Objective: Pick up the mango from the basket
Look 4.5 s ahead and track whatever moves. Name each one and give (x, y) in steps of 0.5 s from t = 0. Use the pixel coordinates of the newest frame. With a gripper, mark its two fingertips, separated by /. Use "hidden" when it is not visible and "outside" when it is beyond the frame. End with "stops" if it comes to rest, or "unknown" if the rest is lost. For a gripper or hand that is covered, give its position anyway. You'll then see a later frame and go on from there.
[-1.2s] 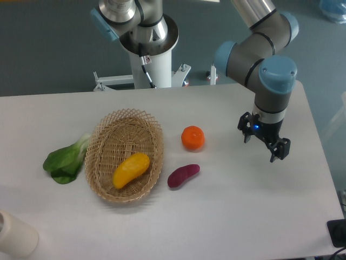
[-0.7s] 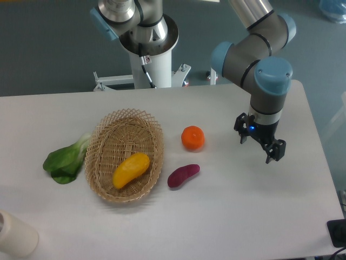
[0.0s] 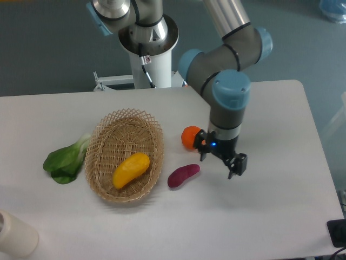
yellow mango: (131, 170) (131, 170) (131, 170) (131, 170) (131, 170) (131, 170) (132, 170) (146, 174) (175, 174) (213, 169)
gripper: (228, 177)/(201, 161) (192, 185)/(165, 170) (151, 185)/(128, 167) (141, 179)/(120, 161) (140, 178)/(119, 160) (134, 178)/(120, 166) (133, 177)/(122, 167) (143, 182)/(130, 173) (180, 183)/(166, 174) (218, 177)/(204, 168)

